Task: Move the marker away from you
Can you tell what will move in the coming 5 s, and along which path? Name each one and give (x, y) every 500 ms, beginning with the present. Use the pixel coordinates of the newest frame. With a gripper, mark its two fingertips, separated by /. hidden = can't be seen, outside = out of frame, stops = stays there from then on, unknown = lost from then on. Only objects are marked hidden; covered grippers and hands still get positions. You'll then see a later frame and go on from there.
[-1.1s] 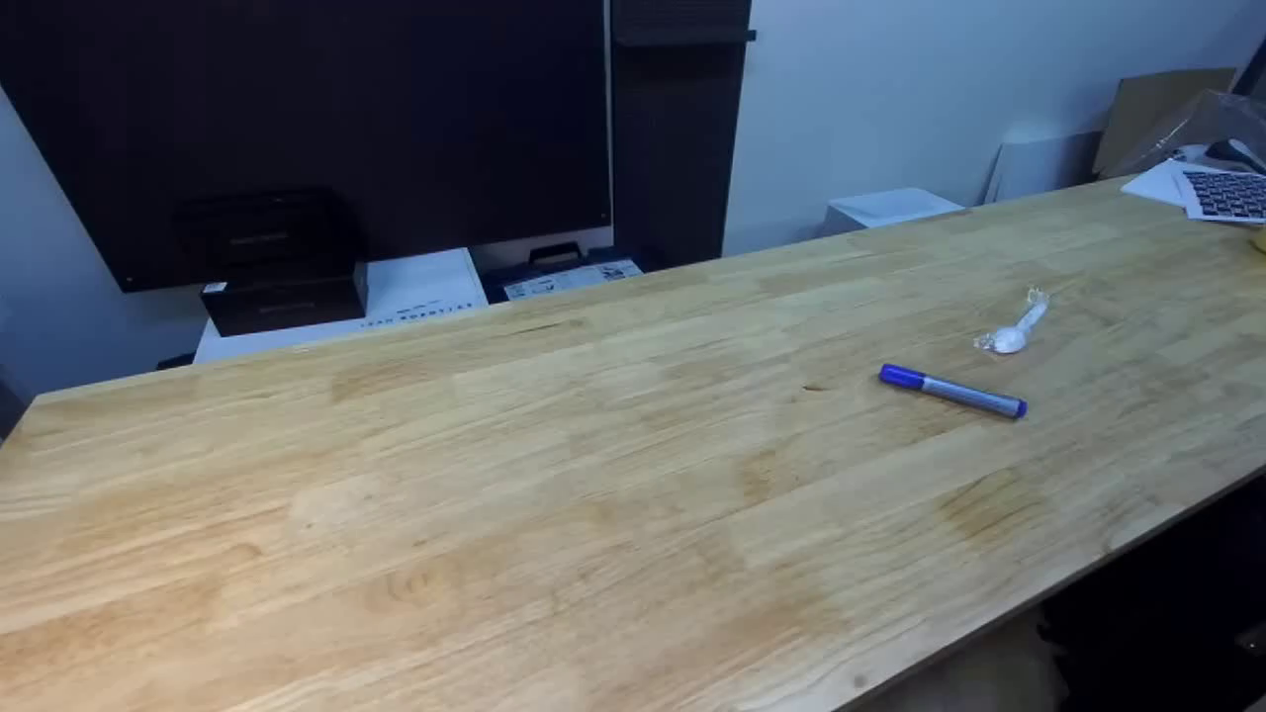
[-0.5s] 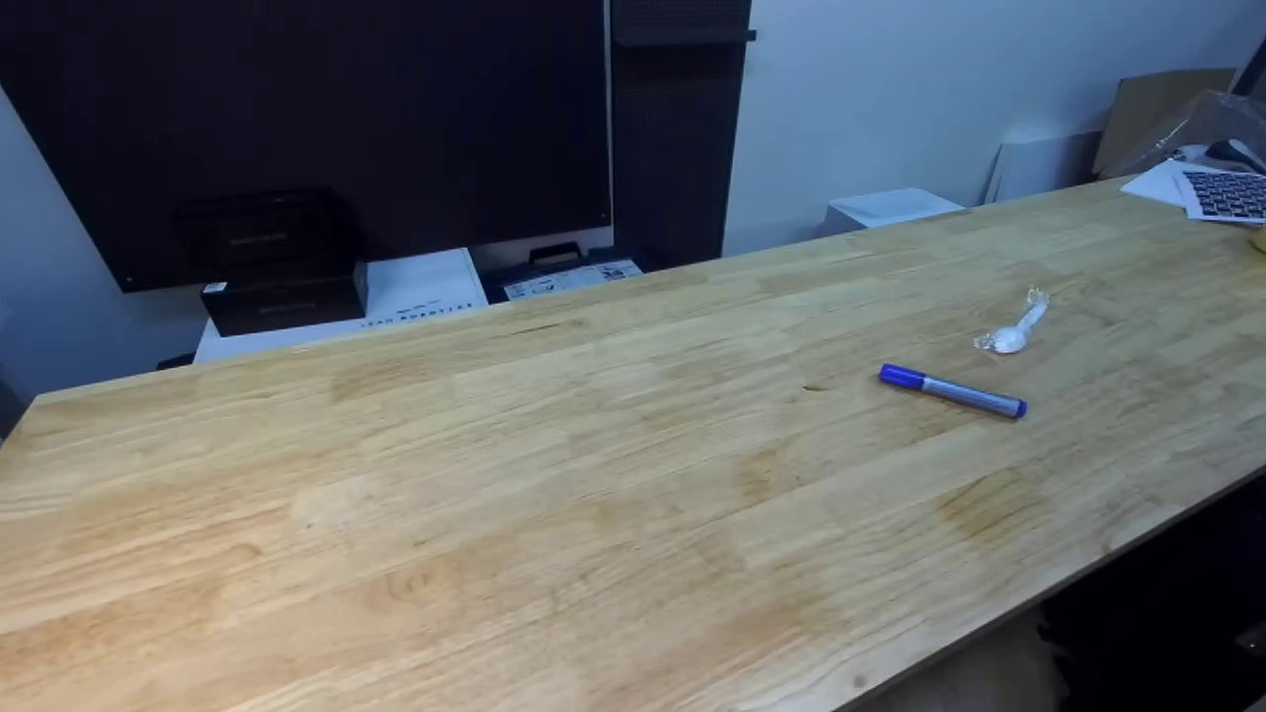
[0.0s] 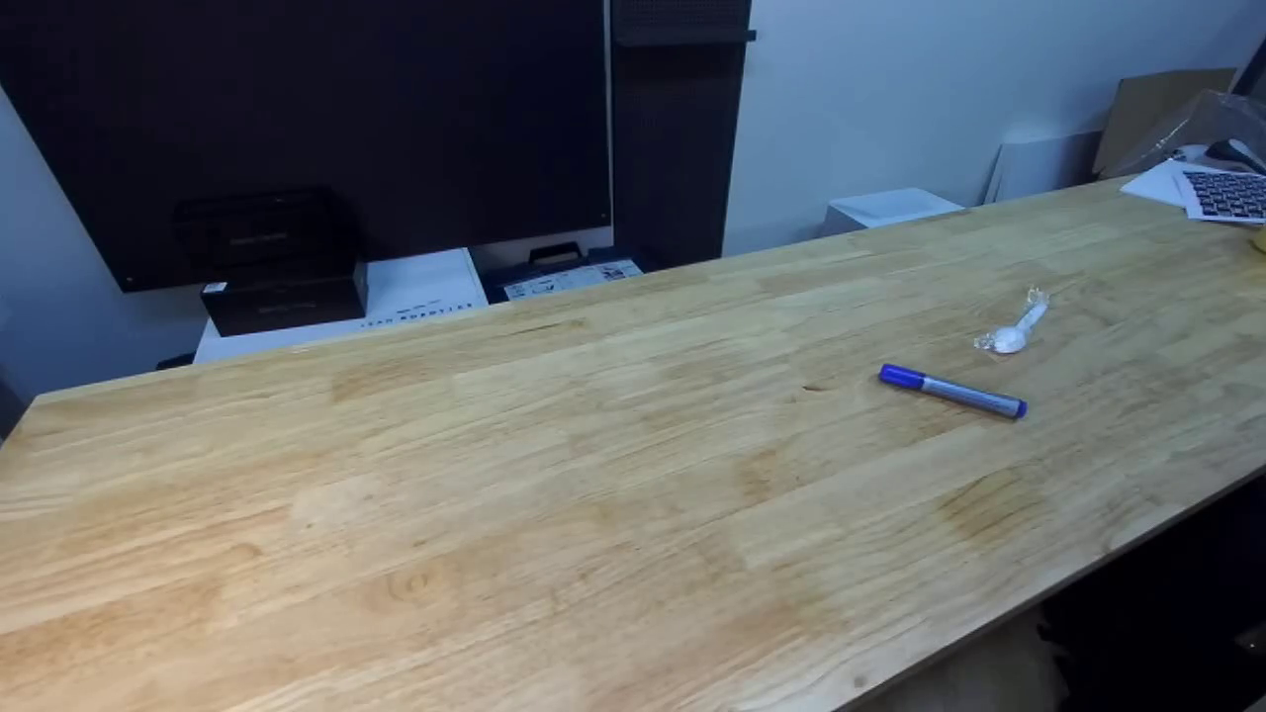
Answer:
gripper: outside (1186, 27)/(1171, 39) (1118, 175)/(1147, 209) (1078, 143)/(1075, 196) (1099, 278)/(1092, 340) (1082, 372)/(1080, 437) (1037, 335)/(1022, 396) (989, 375)/(957, 428) (942, 383)/(919, 416) (918, 386)/(910, 397) (907, 373)/(896, 381)

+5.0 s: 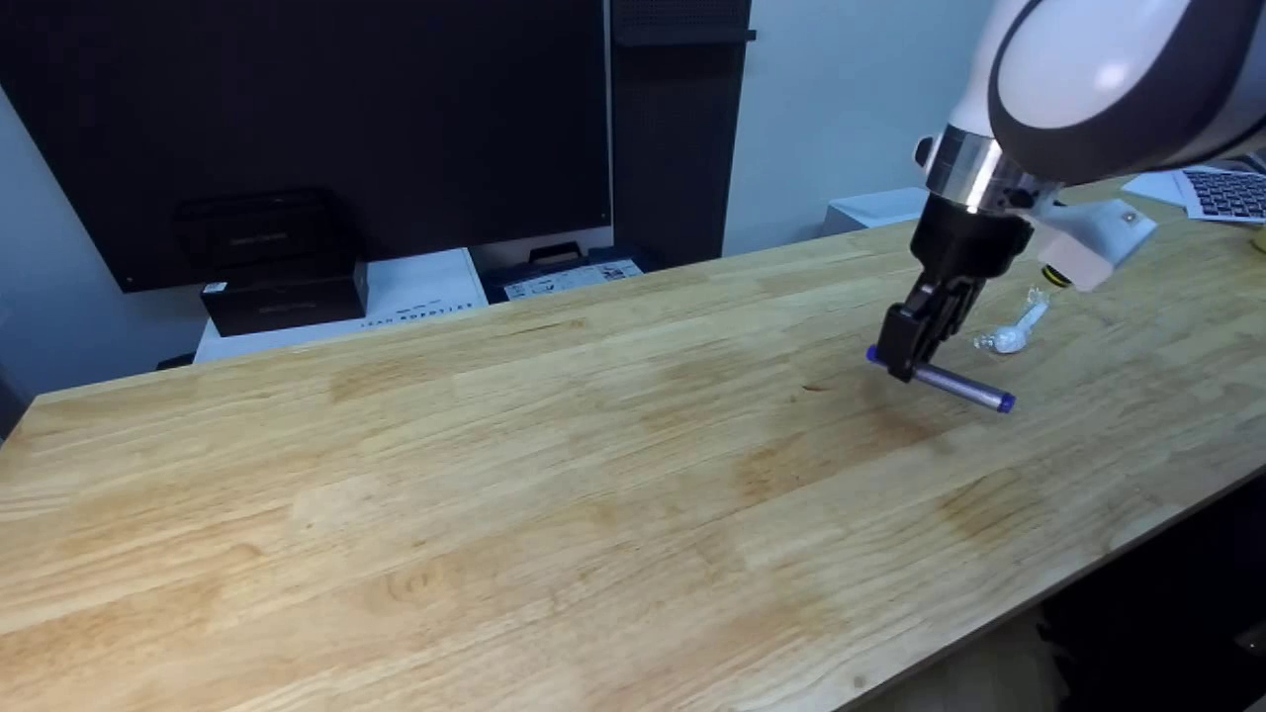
blue-capped gray marker: (942, 380) (893, 361) (871, 383) (876, 380) (872, 382) (873, 381) (873, 376) (849, 345) (825, 314) (832, 333) (831, 338)
gripper: (907, 373)/(896, 381) (898, 356)/(873, 376) (981, 421)/(978, 428) (960, 354)/(944, 366) (969, 327)/(914, 352) (968, 379)/(907, 411) (922, 393)/(892, 406) (885, 370)/(871, 376) (847, 331)/(833, 336) (855, 348)/(842, 353) (863, 342)/(827, 356)

